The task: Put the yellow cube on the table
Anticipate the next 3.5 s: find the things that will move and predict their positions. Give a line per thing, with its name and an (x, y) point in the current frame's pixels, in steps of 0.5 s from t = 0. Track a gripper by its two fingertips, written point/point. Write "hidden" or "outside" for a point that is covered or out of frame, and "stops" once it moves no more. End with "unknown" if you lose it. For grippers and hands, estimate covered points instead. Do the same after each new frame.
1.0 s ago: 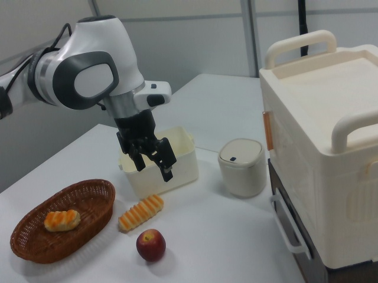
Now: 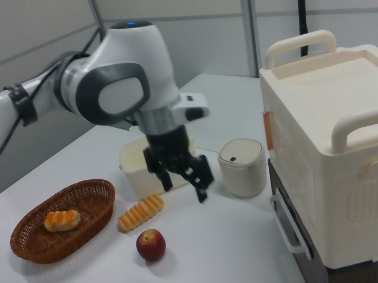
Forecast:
yellow cube: hidden hidden hidden hidden hidden hidden (235, 266) (227, 276)
gripper: (204, 201)/(172, 191) (259, 271)/(213, 253) outside outside outside outside outside/(232, 278) (229, 242)/(194, 232)

